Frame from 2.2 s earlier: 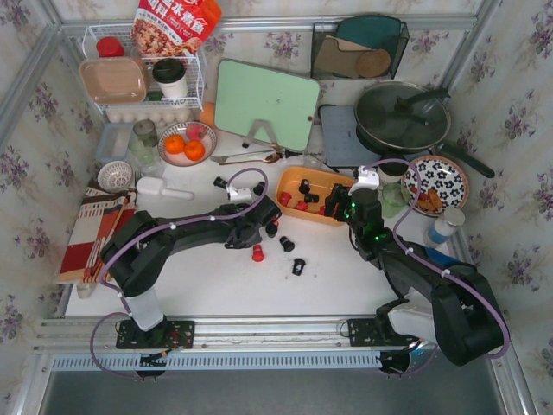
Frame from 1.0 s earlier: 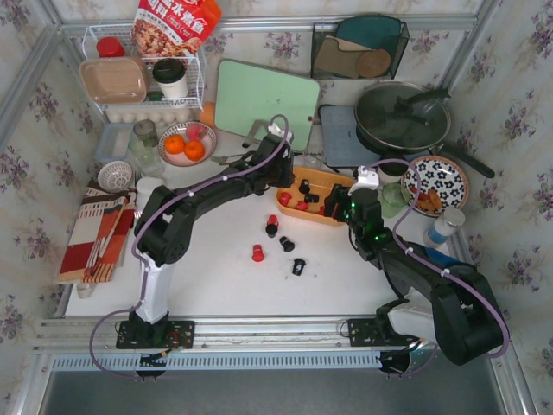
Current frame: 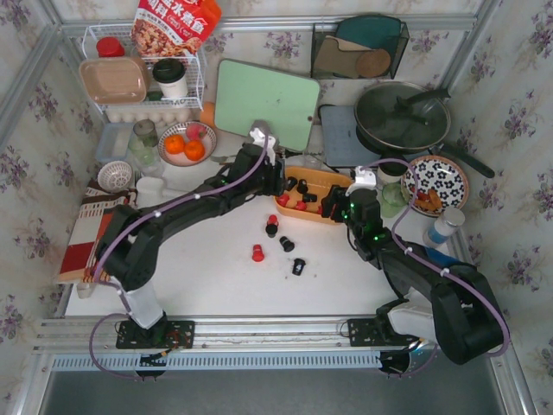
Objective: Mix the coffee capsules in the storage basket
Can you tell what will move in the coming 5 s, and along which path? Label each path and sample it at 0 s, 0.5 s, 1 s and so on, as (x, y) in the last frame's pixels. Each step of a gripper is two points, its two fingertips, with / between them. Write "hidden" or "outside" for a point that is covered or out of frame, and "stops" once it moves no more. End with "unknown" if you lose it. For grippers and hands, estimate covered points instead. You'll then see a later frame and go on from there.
black coffee capsule: (298, 266) (298, 266) (298, 266) hidden hidden hidden hidden hidden (331, 191) stops
robot's left gripper: (273, 181)/(287, 184) (244, 210)/(258, 215) (213, 229)/(230, 232) (205, 228)/(222, 229) (204, 227)/(224, 228) stops
robot's right gripper: (322, 200)/(340, 200) (313, 201)/(332, 201) (290, 246)/(308, 244) (294, 266)/(309, 265) (295, 268)/(307, 268) (294, 251)/(302, 250) (324, 193)/(332, 194) (320, 184)/(342, 186) (282, 209)/(301, 203) (278, 237)/(289, 231) (283, 246)/(291, 241)

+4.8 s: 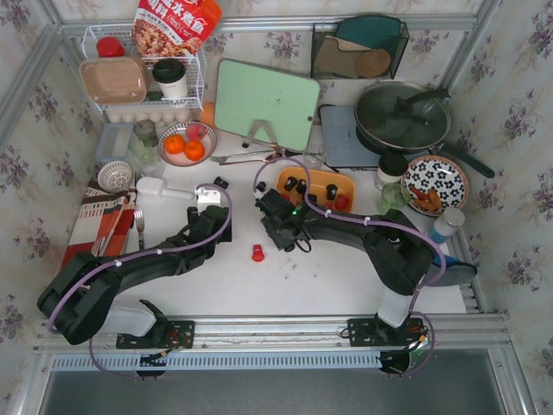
black coffee capsule: (287, 244) hidden hidden hidden hidden hidden (326, 190) stops
black coffee capsule: (221, 182) (221, 182) (221, 182) (221, 182) (221, 182) hidden hidden (221, 182) (221, 182) hidden (256, 170)
robot's left gripper: (205, 225)/(226, 226) (205, 225)/(226, 225) (205, 224)/(226, 225) (205, 224)/(227, 225) (203, 222)/(225, 222) (204, 204)/(227, 204) (204, 194)/(224, 190) (213, 180)/(231, 174) (213, 184)/(228, 179) (217, 187)/(226, 184) (221, 189)/(222, 189)
robot's right gripper: (281, 243)/(290, 237) (283, 242)/(290, 237) (309, 193)/(318, 190) (331, 190)/(339, 190) (322, 184)/(350, 186) (334, 184)/(362, 188) (337, 185)/(364, 188) (335, 181)/(362, 184) stops

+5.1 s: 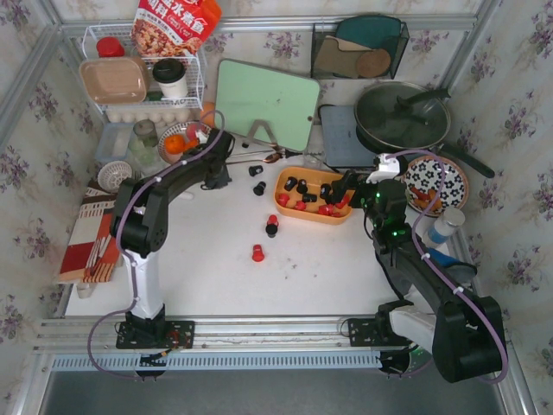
black coffee capsule: (256, 170) (256, 170) (257, 172) (255, 174) (252, 176) (247, 176) (266, 166) (295, 191) stops
robot's left gripper: (220, 187)/(221, 186) (229, 164)/(246, 161) (251, 152)/(265, 154) (258, 167)/(266, 169) (254, 171)/(260, 173) (247, 173)/(253, 175) (266, 160)/(273, 162) (284, 169)/(296, 173) (263, 170)/(275, 174) (249, 168)/(260, 170) (255, 176)/(266, 178)

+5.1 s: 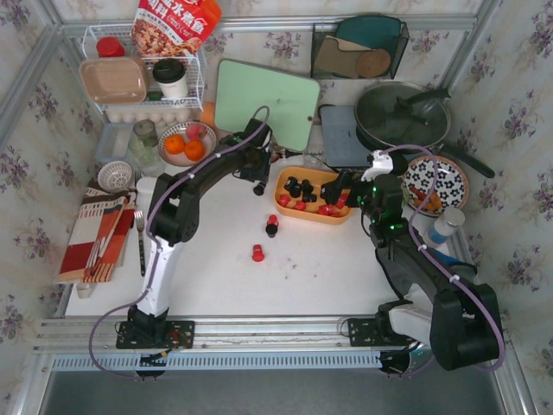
black coffee capsule: (259, 188) (257, 188) hidden hidden (317, 188) (317, 188) hidden hidden hidden (317, 188) (317, 188)
robot's left gripper: (255, 180)/(266, 182) (253, 186)/(263, 188) (263, 172)/(270, 173) (300, 175)/(306, 178) (308, 177)/(322, 182) (283, 165)/(300, 171) (240, 193)/(257, 198) (196, 227)/(215, 229) (186, 245)/(205, 241) (181, 247)/(207, 241) (181, 247)/(208, 242)
robot's right gripper: (327, 184)/(354, 184) (328, 183)/(354, 184) (328, 183)/(355, 183) (329, 183)/(355, 183) (329, 182)/(356, 183) (329, 183)/(355, 184) (316, 183)/(345, 181) (305, 187)/(336, 187) (261, 221)/(288, 213) (260, 231)/(284, 224) (268, 230)/(277, 228)

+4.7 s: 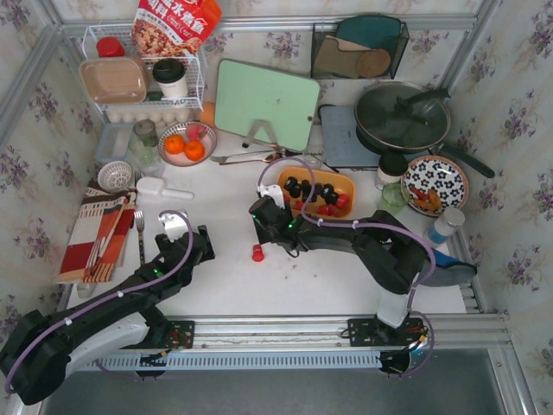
robot's right gripper: (263, 232)/(281, 227) (266, 227)/(277, 224) (290, 197)/(302, 195) (327, 200)/(339, 201) (311, 194)/(336, 195) (266, 214)/(290, 206) (265, 226)/(287, 221) (265, 221)/(282, 217) (270, 217)/(273, 217) (267, 204)/(274, 202) (325, 191)/(333, 192)

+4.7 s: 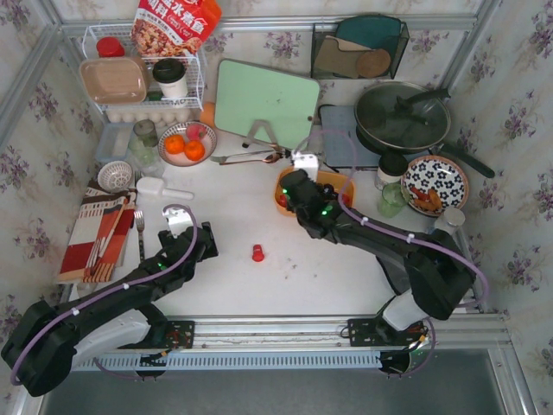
robot's right gripper: (292, 193)/(299, 193) (334, 190)/(346, 191) (313, 188)/(337, 188) (271, 220)/(292, 214) (255, 243)/(273, 236) (250, 253)/(267, 245) (252, 258)/(269, 249) (249, 256)/(266, 248) (250, 255)/(266, 247) (248, 252)/(262, 244) (251, 250)/(258, 246)

